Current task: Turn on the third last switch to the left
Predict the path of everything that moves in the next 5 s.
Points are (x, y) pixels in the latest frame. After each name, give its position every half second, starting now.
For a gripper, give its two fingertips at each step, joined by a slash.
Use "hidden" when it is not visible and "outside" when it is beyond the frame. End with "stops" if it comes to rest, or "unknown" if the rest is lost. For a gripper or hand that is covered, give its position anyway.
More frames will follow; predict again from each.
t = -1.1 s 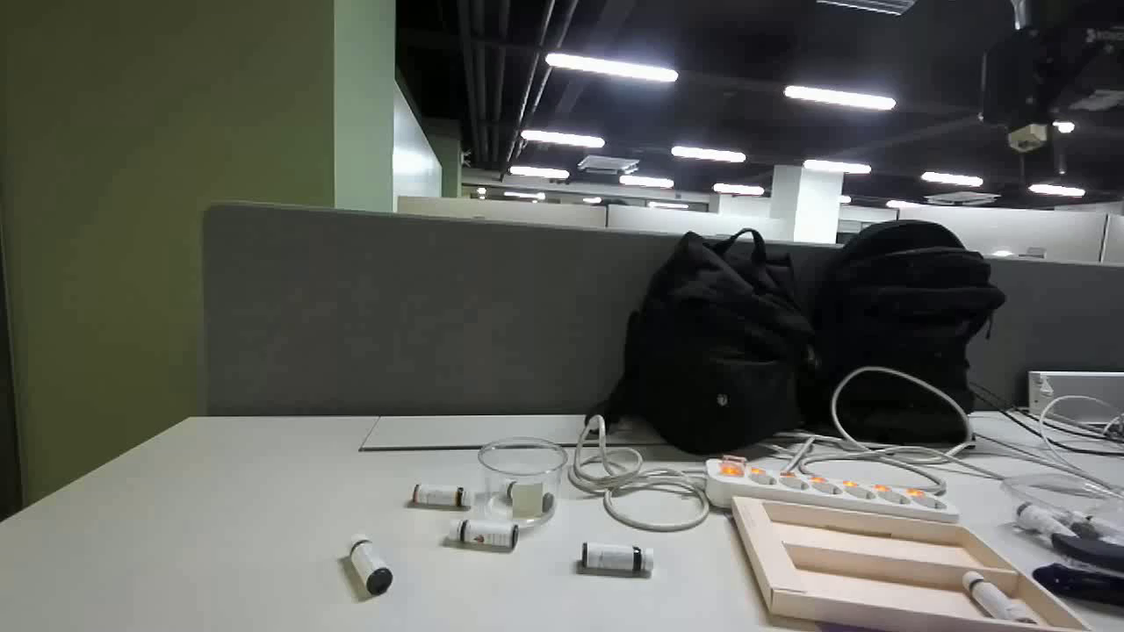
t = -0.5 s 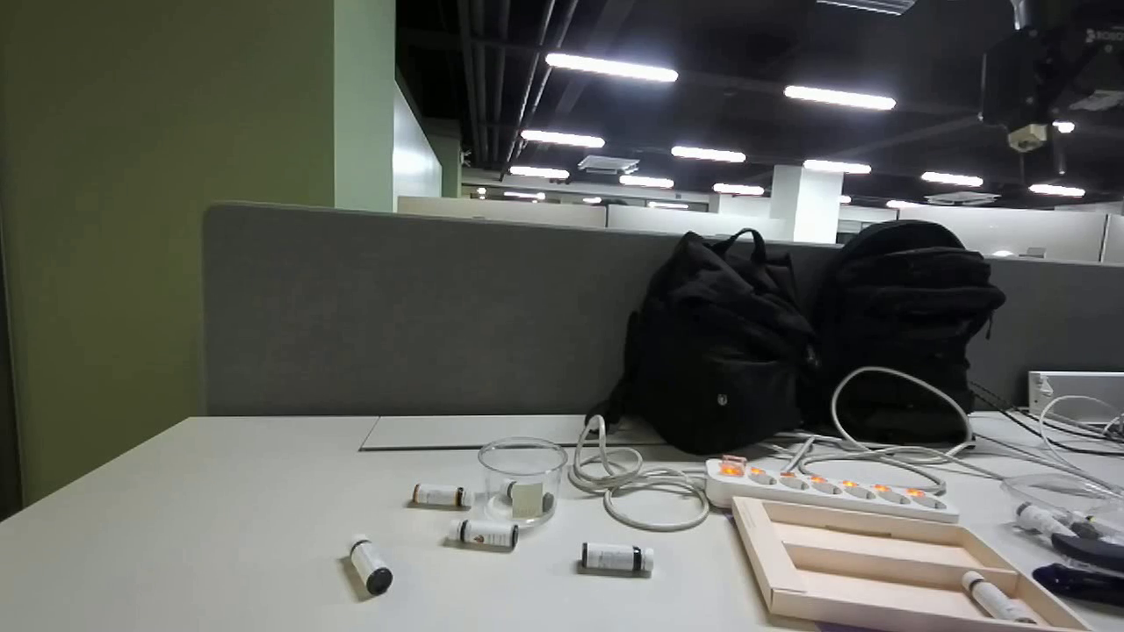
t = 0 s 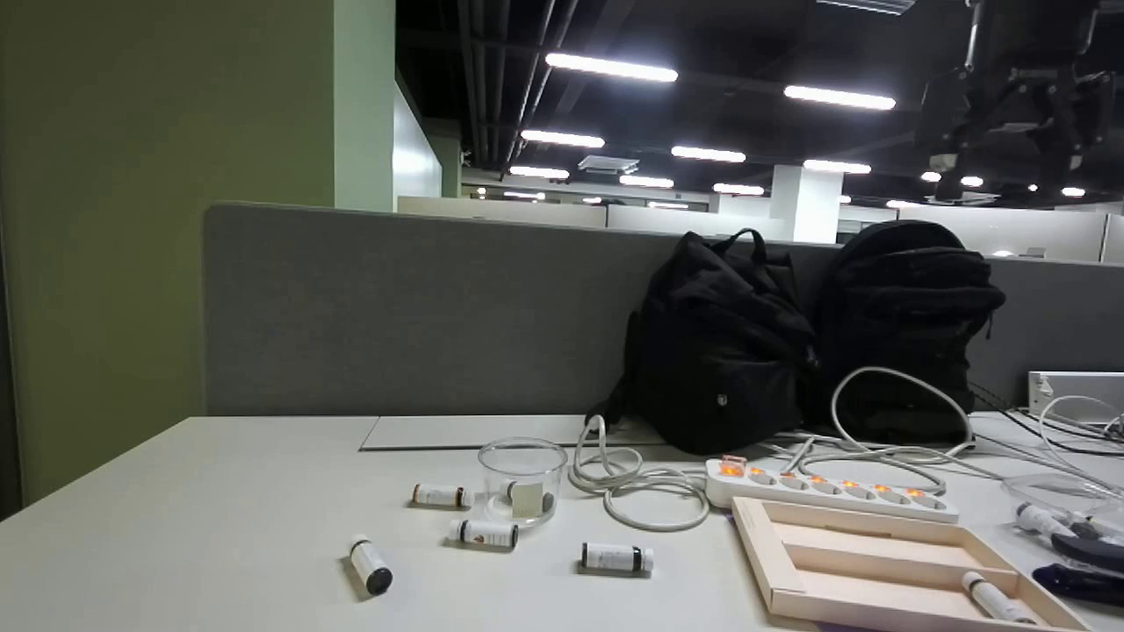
black robot gripper: (931, 160)/(1043, 160) (885, 226)/(974, 230) (866, 266)/(945, 272) (854, 301)/(927, 308) (824, 378)/(873, 384) (812, 445)/(826, 447) (803, 467)/(810, 469) (797, 473)/(804, 475) stops

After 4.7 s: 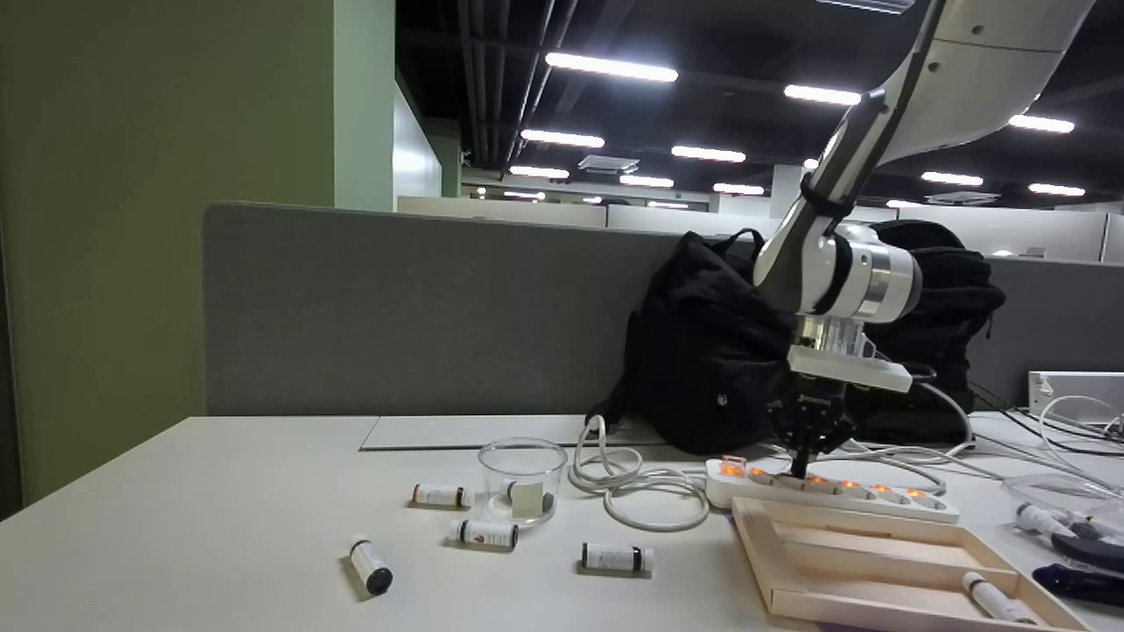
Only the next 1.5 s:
black robot gripper: (794, 478)/(801, 479) (794, 478)/(801, 479) (793, 461)/(800, 463) (792, 449)/(799, 451)

